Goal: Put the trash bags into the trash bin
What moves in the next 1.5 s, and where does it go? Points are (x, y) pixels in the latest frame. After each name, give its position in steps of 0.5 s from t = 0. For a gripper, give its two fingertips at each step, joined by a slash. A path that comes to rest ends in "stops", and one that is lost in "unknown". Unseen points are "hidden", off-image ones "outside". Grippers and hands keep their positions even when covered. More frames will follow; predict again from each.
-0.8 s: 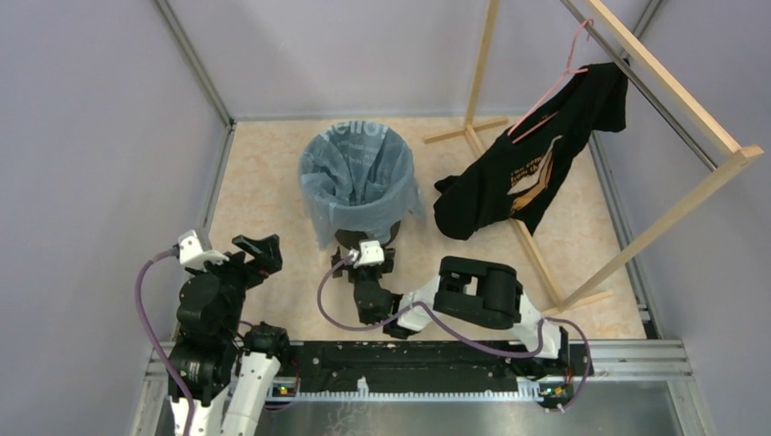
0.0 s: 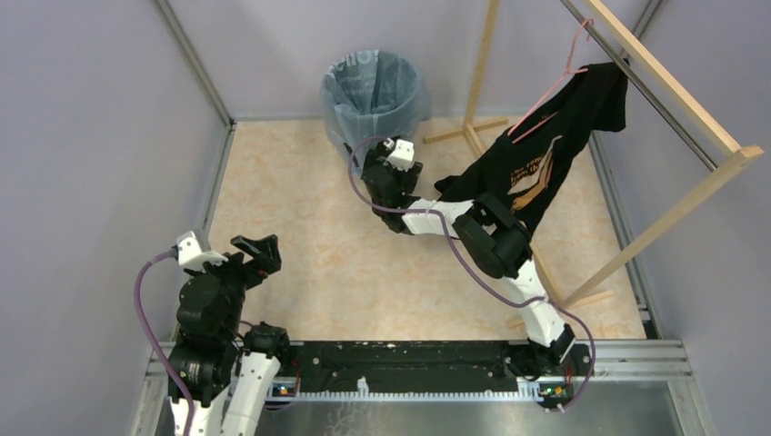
robot's left gripper: (242, 250)/(274, 234) (242, 250)/(274, 234) (245, 218)/(281, 208) (191, 178)/(237, 185)
robot's right gripper: (373, 162)/(404, 169) (345, 242)/(378, 229) (406, 214)/(440, 191) (502, 151)/(539, 126)

